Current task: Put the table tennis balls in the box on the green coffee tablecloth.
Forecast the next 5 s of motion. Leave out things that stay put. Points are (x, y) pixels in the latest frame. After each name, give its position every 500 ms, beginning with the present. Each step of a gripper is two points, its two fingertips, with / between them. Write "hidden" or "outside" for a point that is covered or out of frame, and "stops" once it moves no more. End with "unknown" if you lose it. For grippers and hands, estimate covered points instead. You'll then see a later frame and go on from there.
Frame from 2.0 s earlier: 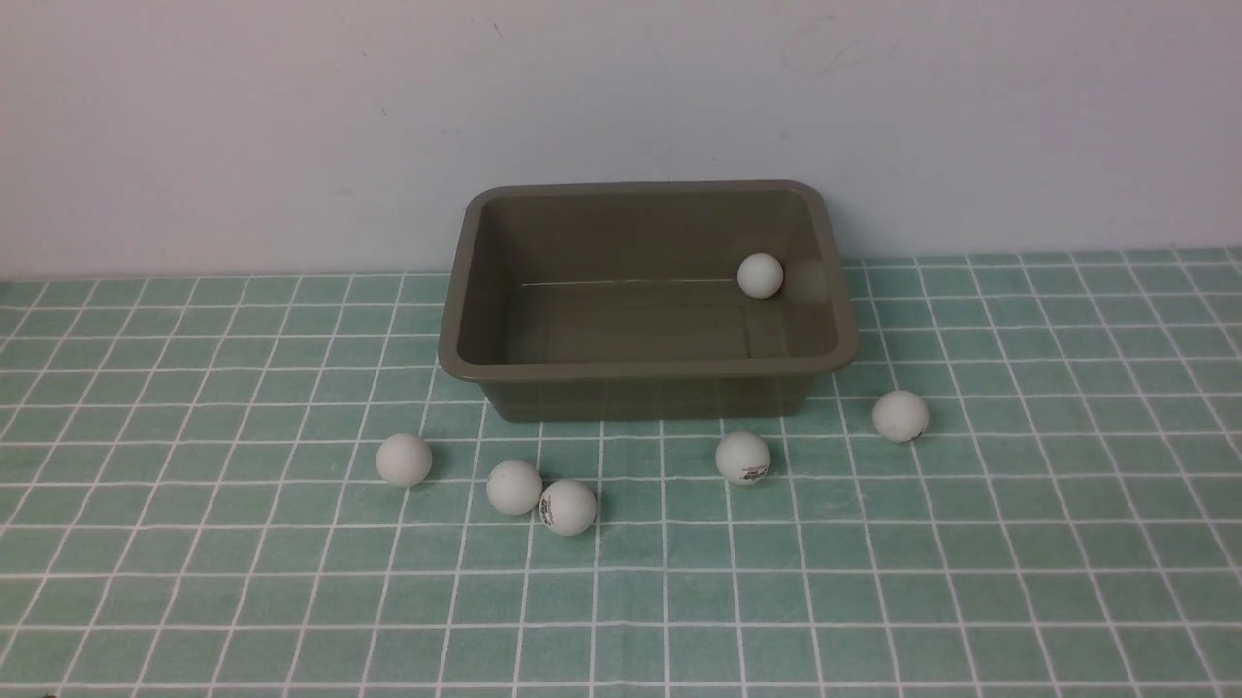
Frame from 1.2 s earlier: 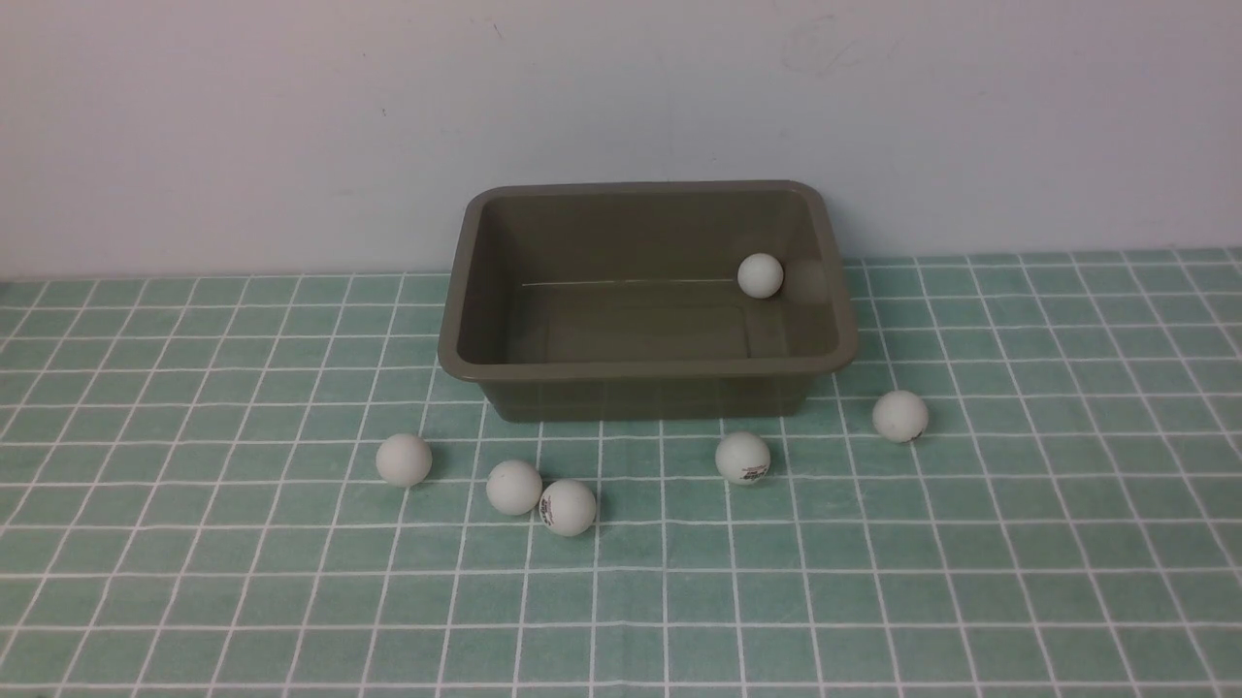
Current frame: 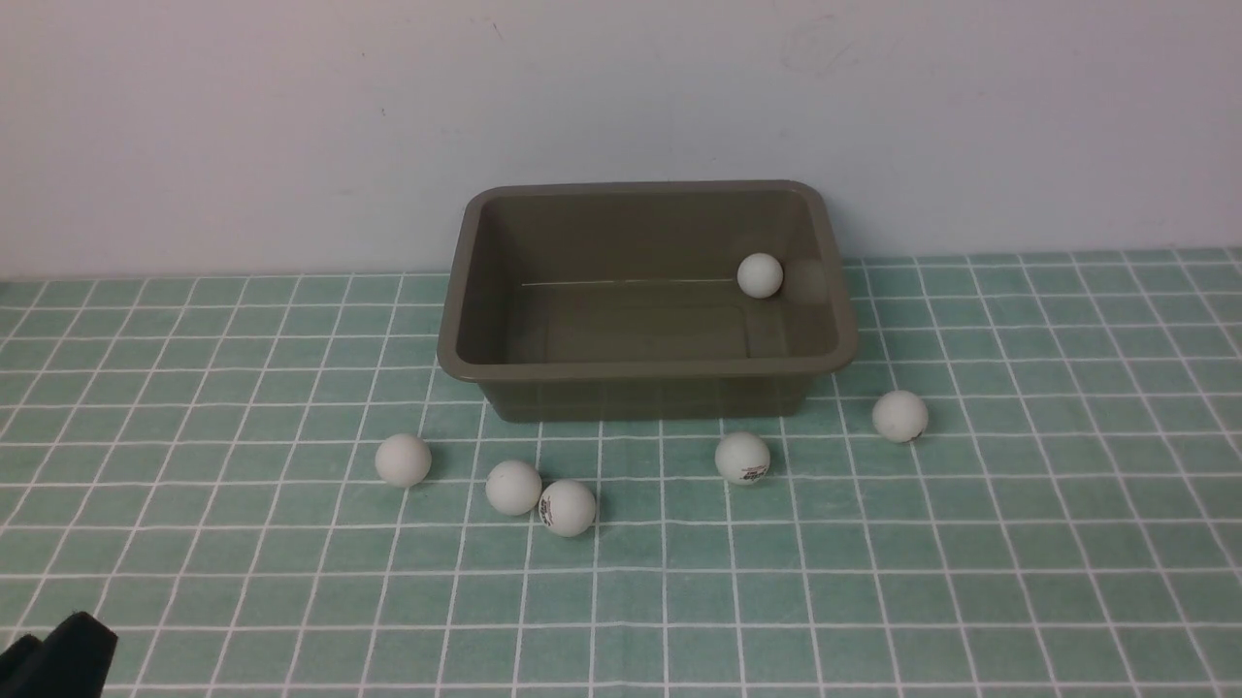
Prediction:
white table tennis ball: (404, 459) (404, 459) (404, 459) (404, 459) (404, 459) (404, 459) (403, 459) (397, 458) (402, 343) (475, 335) (565, 361)
robot's left gripper: (49, 650)/(90, 632) (100, 609)/(179, 615) (124, 510)/(204, 527) (196, 480)/(262, 498) (300, 402)/(346, 418) (365, 402)/(410, 415) (392, 416)/(438, 433) (395, 440)/(427, 453) (400, 295)/(433, 312) (490, 298)/(521, 321) (434, 226)/(474, 249)
robot's right gripper: outside outside outside (1215, 549)/outside (1195, 522)/outside (1181, 520)/(1228, 494) (1181, 518)/(1228, 492) (1191, 498)/(1239, 473) (1194, 488)/outside stops

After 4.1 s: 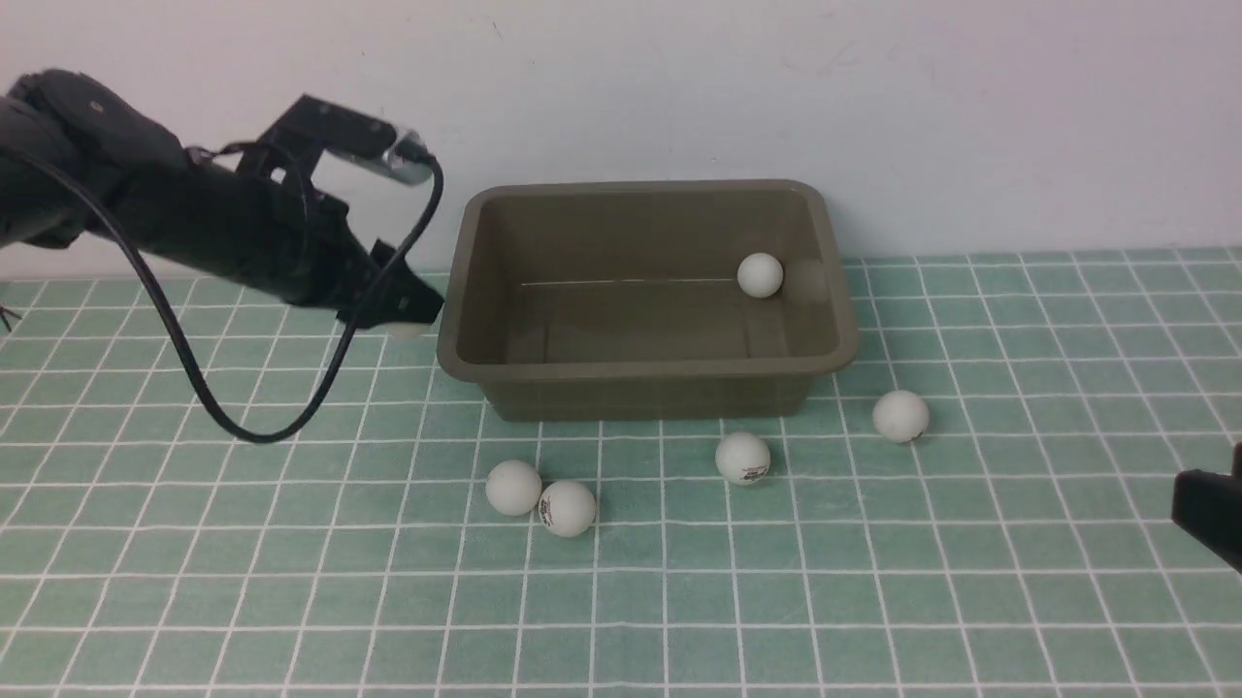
white table tennis ball: (404, 314) (493, 340) (583, 366) (653, 376) (709, 375) hidden (702, 376) (696, 375) (688, 374) (694, 374) (701, 374)
white table tennis ball: (512, 487) (512, 487) (512, 487) (512, 487) (512, 487) (512, 487) (512, 487) (502, 493) (496, 477) (533, 370) (570, 337)
robot's left gripper: (431, 256)/(463, 274) (490, 285)/(526, 309) (414, 225)/(454, 246) (375, 327)/(380, 329) (467, 511)/(470, 513) (455, 446)/(503, 467) (481, 464)/(533, 481) (492, 462)/(527, 476) (489, 474)/(521, 494) (545, 282)/(577, 306) (548, 255)/(593, 286)

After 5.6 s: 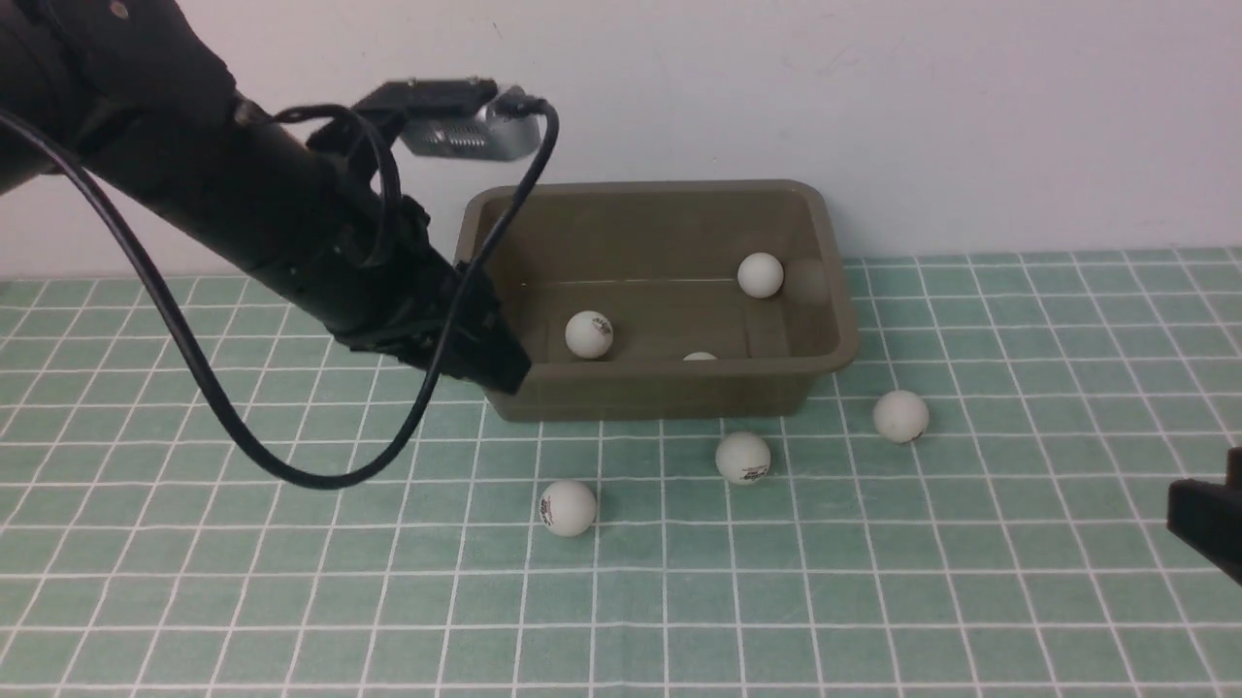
white table tennis ball: (588, 334) (627, 318) (667, 324) (706, 330) (726, 334) (718, 332) hidden hidden hidden (687, 324) (687, 324)
white table tennis ball with logo: (567, 508) (567, 508) hidden hidden (592, 299) (572, 318) hidden hidden hidden (637, 285) (659, 285)
robot's left gripper: (477, 371)/(519, 383) (522, 467)/(567, 484) (550, 483)/(599, 503) (591, 408)/(630, 431) (565, 227)/(613, 259) (469, 97)/(544, 133) (711, 243)/(761, 293) (687, 513)/(713, 553) (398, 344)/(436, 371) (365, 307)/(405, 336) (363, 316)/(404, 344)
robot's right gripper: (1188, 497)/(1236, 470) (1194, 486)/outside (1189, 496)/(1237, 468) (1199, 476)/outside (1198, 478)/outside (1199, 449)/outside (1173, 419)/(1223, 396) (1169, 414)/(1219, 391) (1090, 320)/(1133, 300) (929, 347)/(975, 329) (893, 363)/(934, 348)

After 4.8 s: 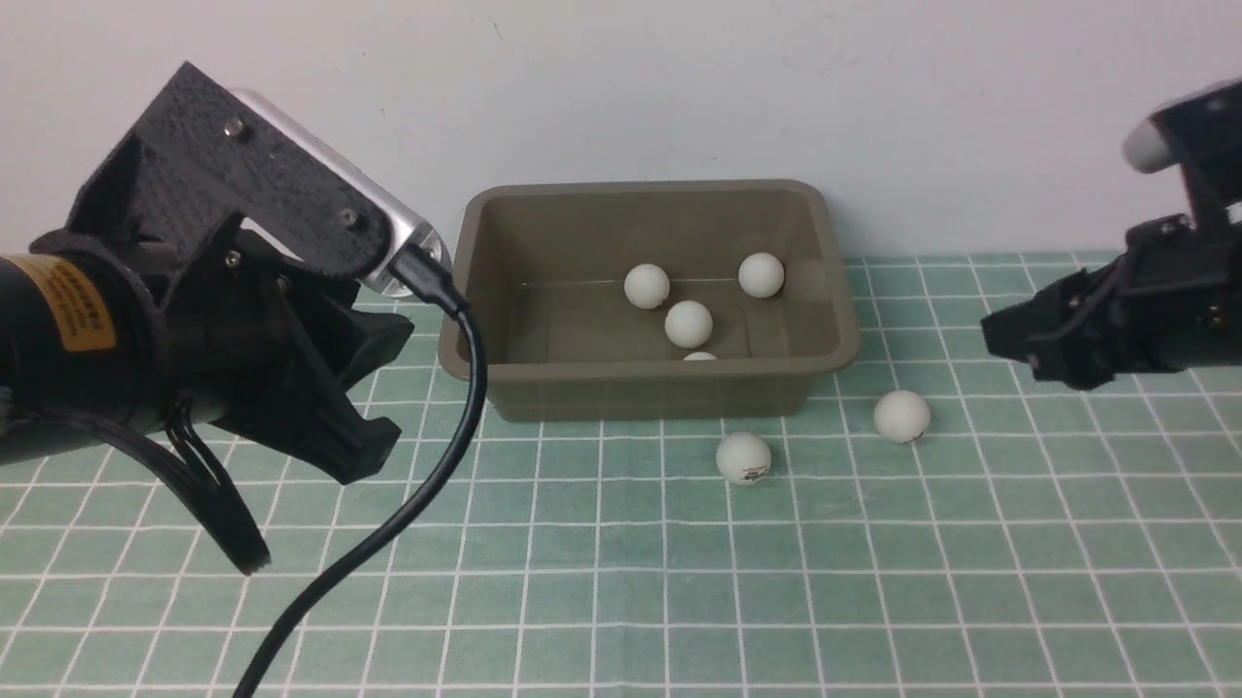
white table tennis ball with logo: (646, 285) (679, 285) (718, 283) (693, 283) (670, 285) (683, 283) stops
white table tennis ball: (900, 415) (900, 415) (900, 415) hidden (796, 231) (757, 355) (767, 328) (761, 325) stops
robot's left gripper: (363, 315)/(404, 343) (363, 317)/(404, 345) (361, 328)/(401, 355) (357, 340)/(397, 367) (355, 352)/(395, 380) (357, 362)/(396, 390) (357, 362)/(397, 390) (357, 362)/(397, 390) (357, 363)/(397, 390) (354, 373)/(393, 401) (351, 384)/(390, 412)
robot's right gripper: (899, 352)/(942, 337) (874, 413)/(913, 398) (894, 369)/(931, 352) (805, 234)/(840, 219) (724, 270)/(760, 245) (816, 105)/(869, 73) (969, 3)/outside (904, 326)/(966, 298) (773, 500)/(834, 469) (706, 470)/(763, 446) (715, 466)/(772, 446)

